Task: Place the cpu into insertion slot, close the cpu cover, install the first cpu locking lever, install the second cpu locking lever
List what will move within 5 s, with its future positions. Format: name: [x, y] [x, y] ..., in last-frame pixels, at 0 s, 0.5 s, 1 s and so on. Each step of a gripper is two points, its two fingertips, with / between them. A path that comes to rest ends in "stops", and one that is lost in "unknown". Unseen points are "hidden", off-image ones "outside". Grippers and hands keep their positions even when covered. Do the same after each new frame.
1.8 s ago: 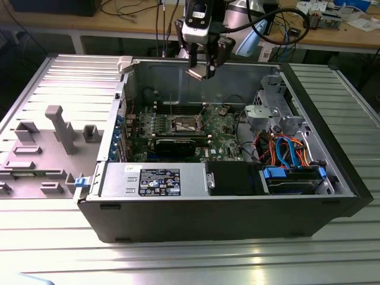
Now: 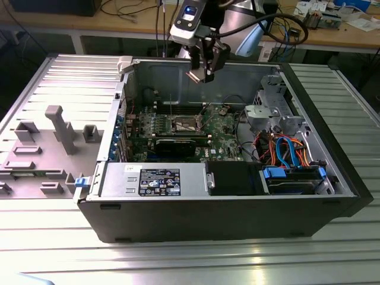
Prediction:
silver CPU chip: [199, 75] [198, 76] [197, 78] [196, 79] [196, 80] [195, 82] stops
gripper: [207, 81]/[195, 71] [206, 83]/[196, 72] [204, 84]/[195, 73] [201, 85]/[193, 74] [200, 88]/[193, 76] [200, 90]/[193, 79] stops

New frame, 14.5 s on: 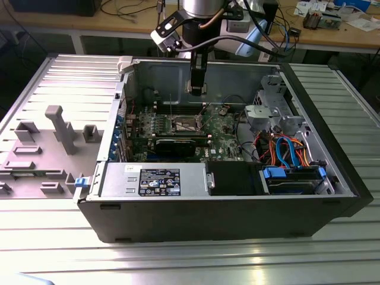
silver CPU chip: [196, 87] [194, 89] [193, 91] [192, 94] [192, 94] [192, 94] [192, 94] [190, 95] [189, 97] [189, 100] [189, 101]
gripper: [196, 95]/[197, 83] [195, 96]/[196, 84] [194, 99]/[194, 87] [193, 101]/[193, 89] [193, 101]/[192, 89] [193, 101]/[192, 89] [193, 101]/[192, 89] [191, 103]/[190, 91] [190, 105]/[189, 93] stops

